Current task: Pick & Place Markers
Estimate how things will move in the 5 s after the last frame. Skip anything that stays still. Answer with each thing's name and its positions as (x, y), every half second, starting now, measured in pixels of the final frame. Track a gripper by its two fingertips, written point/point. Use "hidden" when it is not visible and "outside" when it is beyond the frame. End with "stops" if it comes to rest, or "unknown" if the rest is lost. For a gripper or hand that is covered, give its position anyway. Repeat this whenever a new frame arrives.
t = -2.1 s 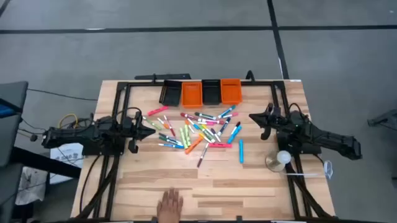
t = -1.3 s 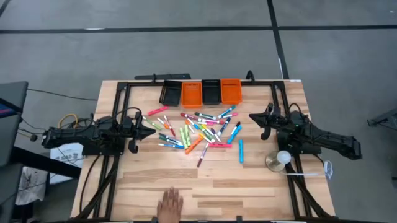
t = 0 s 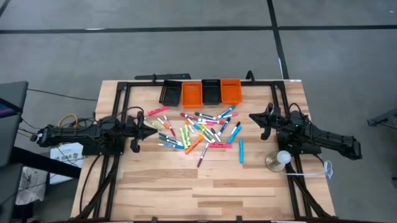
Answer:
robot's left gripper: (158, 131)/(158, 131) (159, 136)/(159, 136) (164, 137)/(164, 137) (166, 134)/(166, 135) (167, 137)/(167, 137) (166, 143)/(166, 143) (167, 147)/(167, 148) (172, 152)/(171, 152) (174, 145)/(174, 146) stops
robot's right gripper: (249, 115)/(249, 115) (248, 123)/(248, 123) (249, 123)/(249, 123) (252, 115)/(252, 115) (257, 112)/(257, 112) (234, 123)/(234, 123) (226, 124)/(226, 124) (223, 137)/(223, 137) (222, 143)/(222, 143) stops

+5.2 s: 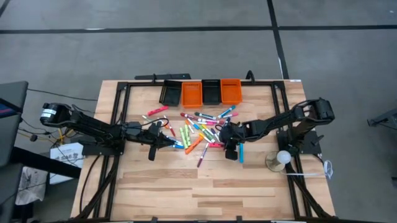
pink marker: (220, 146) (219, 146) (219, 147) (215, 146) (205, 144) (195, 142) (190, 138) (184, 139) (179, 139) (177, 139) (176, 137)
robot's left gripper: (175, 143)/(175, 143) (175, 143)/(175, 143) (175, 143)/(175, 143) (175, 143)/(175, 143) (175, 143)/(175, 143) (176, 137)/(176, 139) stops
robot's right gripper: (222, 147)/(222, 143) (222, 147)/(222, 144) (222, 147)/(222, 145) (217, 151)/(217, 148) (201, 146)/(201, 143) (196, 144)/(196, 141) (190, 139)/(189, 136) (186, 141)/(186, 138) (180, 144)/(179, 141) stops

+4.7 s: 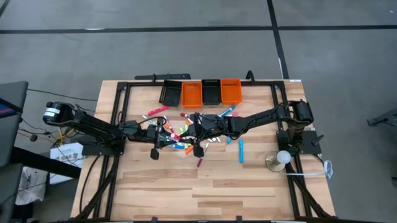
pink marker: (177, 139) (175, 136) (175, 134) (175, 130) (176, 127) (173, 109) (169, 87) (170, 84) (171, 90) (173, 94) (172, 94)
robot's left gripper: (178, 137)/(177, 142) (178, 133)/(178, 139) (180, 130)/(179, 138) (180, 131)/(180, 133) (179, 125)/(180, 128) (174, 106)/(175, 108) (169, 85)/(171, 86) (169, 81)/(171, 82) (171, 84)/(173, 85) (169, 83)/(174, 86) (174, 85)/(177, 92)
robot's right gripper: (179, 141)/(178, 138) (178, 140)/(178, 137) (178, 139)/(178, 136) (178, 139)/(178, 134) (185, 138)/(184, 128) (199, 132)/(198, 123) (200, 116)/(201, 108) (203, 106)/(204, 98) stops

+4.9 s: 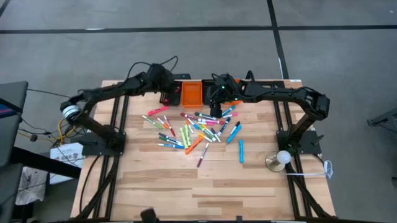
robot's left gripper: (174, 84)/(177, 89) (175, 97)/(178, 104) (175, 99)/(177, 104) (172, 106)/(174, 112) (158, 104)/(162, 110) (155, 106)/(159, 111) (154, 108)/(157, 112) (153, 110)/(156, 114) (153, 110)/(155, 112) (154, 111)/(155, 113) (155, 115)/(156, 116)
robot's right gripper: (204, 104)/(204, 96) (201, 104)/(202, 97) (199, 107)/(199, 99) (200, 108)/(201, 101) (200, 112)/(200, 104) stops

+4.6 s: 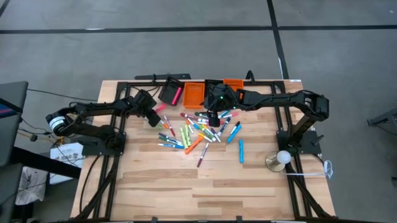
pink marker: (156, 111) (159, 111) (162, 111) (167, 92) (169, 86) (170, 93) (172, 96) stops
robot's left gripper: (154, 112)/(156, 114) (155, 116)/(157, 117) (159, 112)/(160, 114) (163, 88)/(165, 90) (167, 87)/(169, 88) (167, 87)/(170, 89) (165, 92)/(169, 95) (172, 111)/(174, 115) (171, 127)/(171, 132) (178, 125)/(179, 130) (178, 125)/(179, 130)
robot's right gripper: (200, 113)/(200, 106) (200, 113)/(200, 106) (200, 113)/(200, 106) (199, 112)/(199, 105) (199, 112)/(199, 105) (199, 112)/(199, 105) (200, 113)/(200, 106) (205, 117)/(205, 110) (202, 125)/(202, 118) (215, 128)/(215, 122) (229, 122)/(230, 116)

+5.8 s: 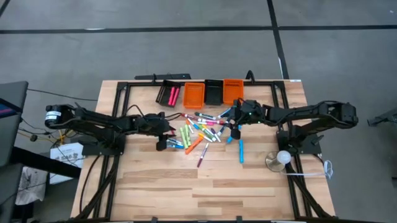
robot's left gripper: (175, 130)/(176, 135) (169, 127)/(170, 132) (166, 125)/(167, 130) (166, 125)/(167, 130) (170, 126)/(171, 131) (172, 129)/(172, 134) (172, 129)/(173, 133) (173, 131)/(173, 136) stops
robot's right gripper: (220, 124)/(220, 117) (217, 124)/(217, 117) (216, 125)/(216, 117) (216, 123)/(217, 116) (215, 123)/(216, 116) (210, 122)/(211, 116) (210, 124)/(211, 117) (215, 125)/(216, 118) (215, 124)/(215, 117) (213, 125)/(214, 118) (213, 130)/(214, 123)

